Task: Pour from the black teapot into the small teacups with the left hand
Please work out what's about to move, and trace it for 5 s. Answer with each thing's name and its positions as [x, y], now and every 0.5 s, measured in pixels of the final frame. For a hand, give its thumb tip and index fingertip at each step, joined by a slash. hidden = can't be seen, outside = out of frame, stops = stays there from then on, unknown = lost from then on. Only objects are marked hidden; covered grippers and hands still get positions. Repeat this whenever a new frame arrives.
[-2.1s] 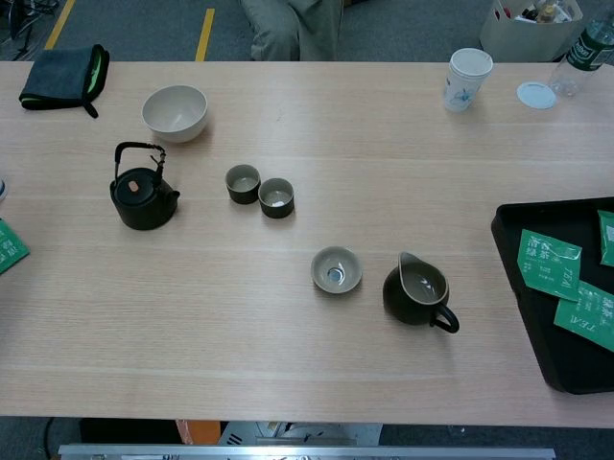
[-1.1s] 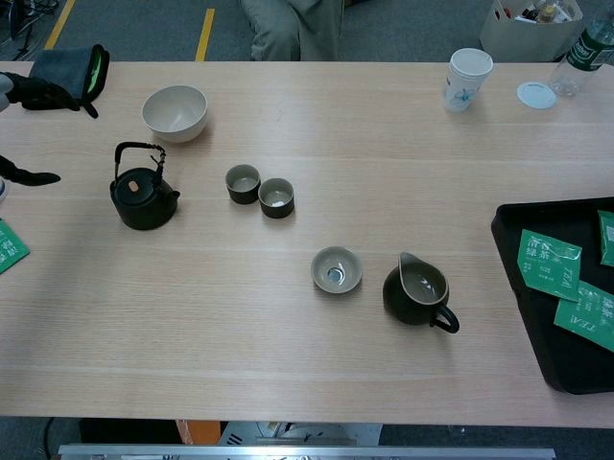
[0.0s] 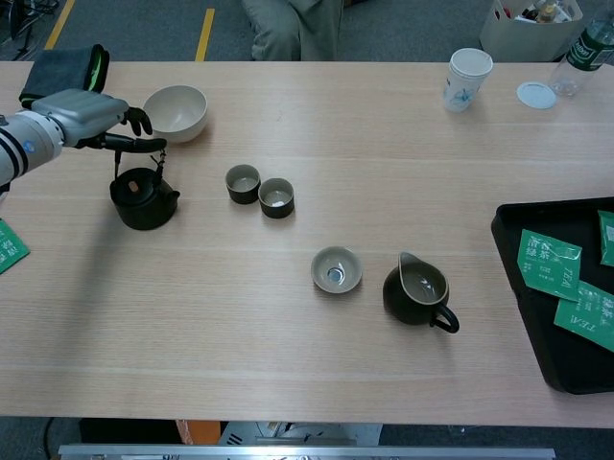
black teapot: [144, 192] [144, 194] [144, 197] [144, 200] [140, 206] [132, 215] [128, 219] [124, 223] [120, 227] [120, 228] [124, 211]
five-fingered robot hand: [166, 143]/[151, 133] [175, 154]/[153, 147] [182, 160]/[157, 155] [186, 171]/[157, 167] [183, 180]/[152, 176] [181, 187]/[147, 182] [173, 188]/[139, 184] [170, 191]/[134, 186] [170, 193]/[131, 188] [168, 196]/[127, 190] [162, 186]/[123, 182]

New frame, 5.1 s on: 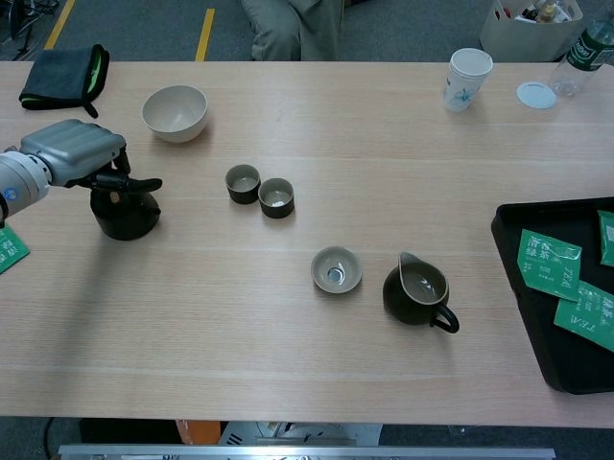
black teapot: [125, 207] [108, 194] [101, 177] [93, 168] [87, 159] [89, 157] [110, 152] [137, 144] [159, 141] [177, 143] [191, 143]
five-fingered robot hand: [161, 183]/[122, 179] [152, 152]/[114, 155] [141, 131]/[104, 135] [126, 127]/[95, 129] [104, 100]/[88, 117] [100, 103]/[88, 115] [126, 101]/[113, 112] [161, 102]/[147, 109] [189, 107]/[175, 112] [212, 115]/[199, 117] [227, 120]/[214, 120]

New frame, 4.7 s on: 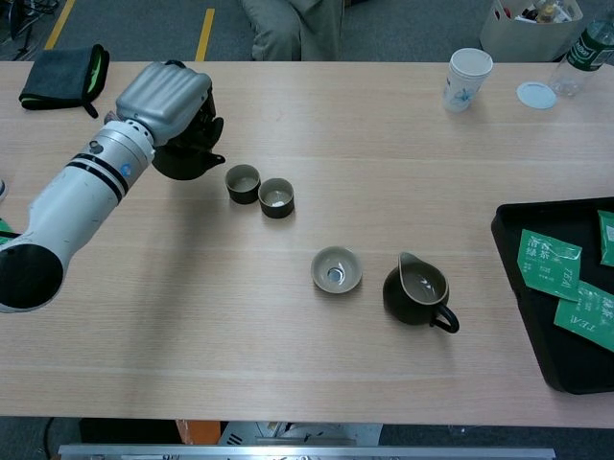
black teapot: [184, 144] [196, 143] [199, 140] [195, 137] [193, 137] [192, 141] [183, 135] [128, 158] [129, 186] [138, 200] [140, 200]
five-fingered robot hand: [221, 119]/[207, 120] [231, 121]/[219, 121] [234, 119]/[222, 119] [230, 116]/[219, 116] [229, 116]/[217, 116] [225, 113]/[213, 114] [204, 94]/[193, 102] [142, 114]/[129, 122] [143, 149]/[129, 155] [156, 170]/[143, 175] [150, 175]/[142, 178]

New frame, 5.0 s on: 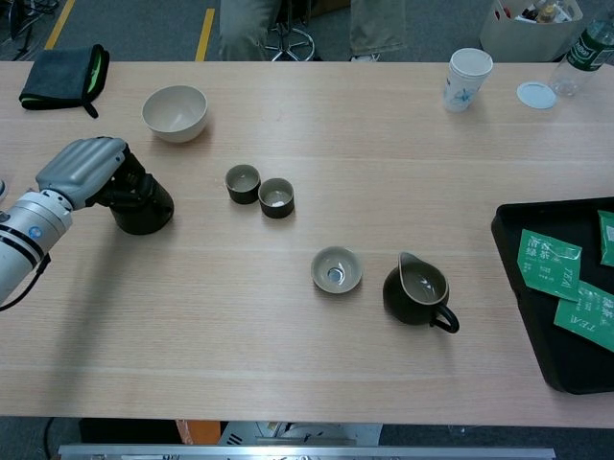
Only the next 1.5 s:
five-fingered robot hand: [150, 175]/[142, 178] [147, 148]/[149, 149] [95, 129]/[103, 123] [21, 126]/[27, 108]

